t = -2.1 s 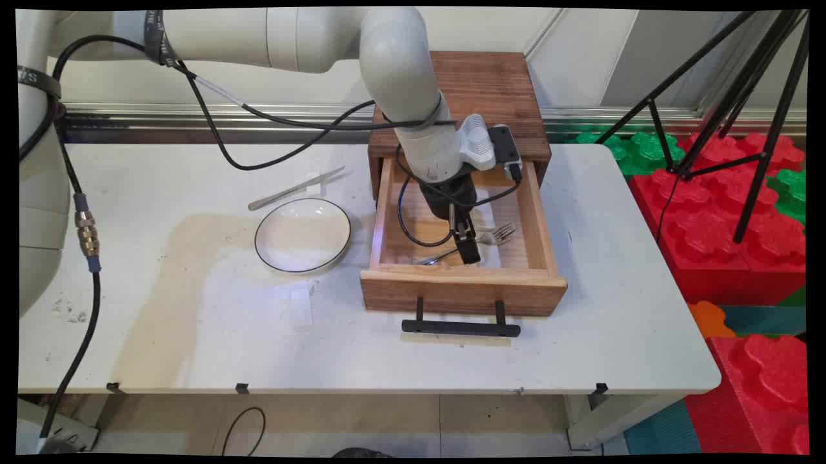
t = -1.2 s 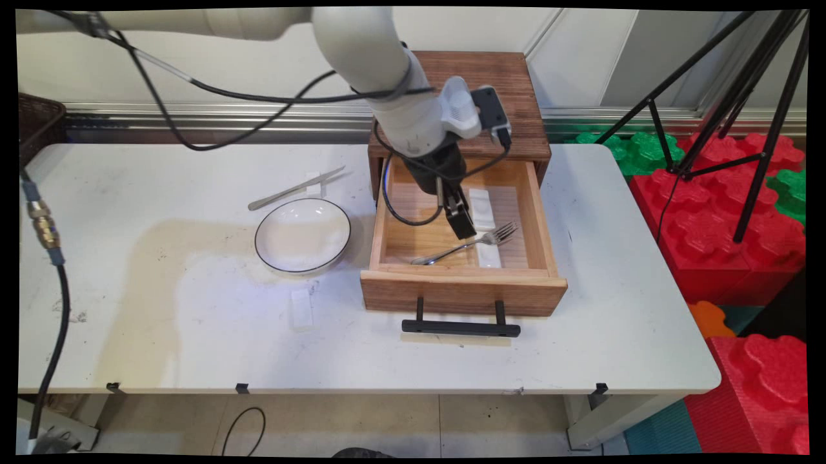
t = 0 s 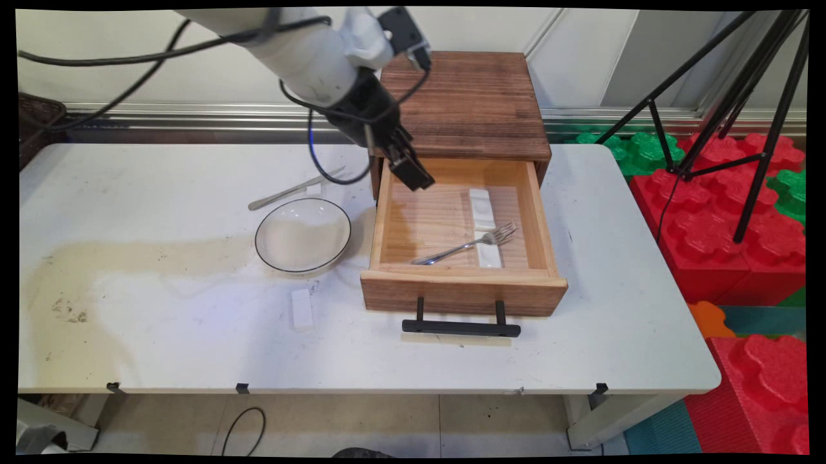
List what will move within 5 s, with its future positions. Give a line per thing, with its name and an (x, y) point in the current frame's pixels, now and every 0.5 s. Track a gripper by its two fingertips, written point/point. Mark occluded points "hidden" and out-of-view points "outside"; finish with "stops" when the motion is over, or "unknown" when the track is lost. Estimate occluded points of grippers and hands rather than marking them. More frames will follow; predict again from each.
robot gripper: (422, 188)/(430, 180) (385, 163)/(394, 155) (354, 144)/(364, 137) (333, 134)/(343, 128) (317, 140)/(326, 135) (303, 151)/(311, 146) (288, 162)/(296, 157) (278, 172)/(288, 169) (277, 181)/(287, 179) (287, 189)/(291, 186) (296, 196)/(288, 188)

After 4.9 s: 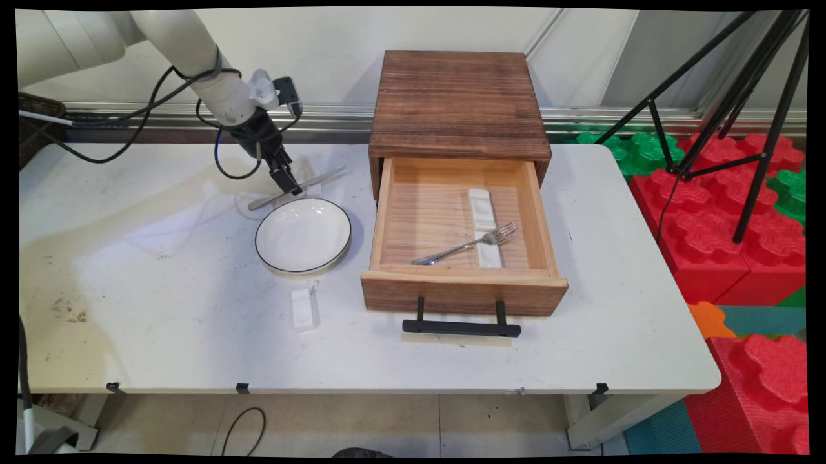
silver table knife: (297, 188) (297, 188) (297, 188) (297, 186) (294, 182) (288, 169) (280, 146) (280, 121) (287, 98) (307, 81) (342, 71)
robot gripper: (297, 195)/(289, 187) (295, 198)/(286, 191) (294, 198)/(287, 191) (294, 194)/(289, 189) (291, 189)/(286, 183) (286, 177)/(282, 171) (279, 153)/(274, 147) (280, 130)/(275, 123) (287, 107)/(282, 100) (306, 91)/(301, 84) (341, 82)/(336, 75)

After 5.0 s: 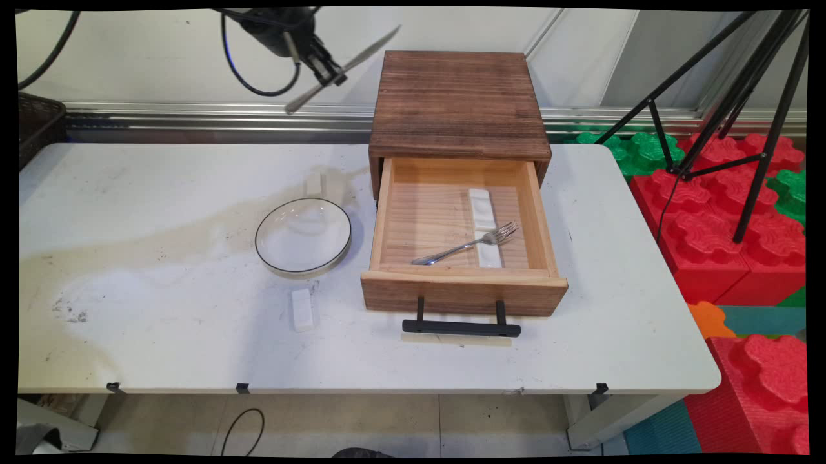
silver table knife: (342, 71) (385, 77) (417, 93) (442, 125) (454, 149) (463, 170) (469, 187) (469, 198) (466, 205) (463, 210) (460, 217)
robot gripper: (341, 82)/(336, 75) (381, 90)/(376, 82) (410, 107)/(405, 98) (437, 139)/(433, 129) (451, 163)/(447, 152) (461, 184)/(457, 173) (467, 201)/(463, 190) (467, 212)/(463, 200) (465, 220)/(461, 208) (462, 225)/(458, 212) (462, 233)/(457, 217)

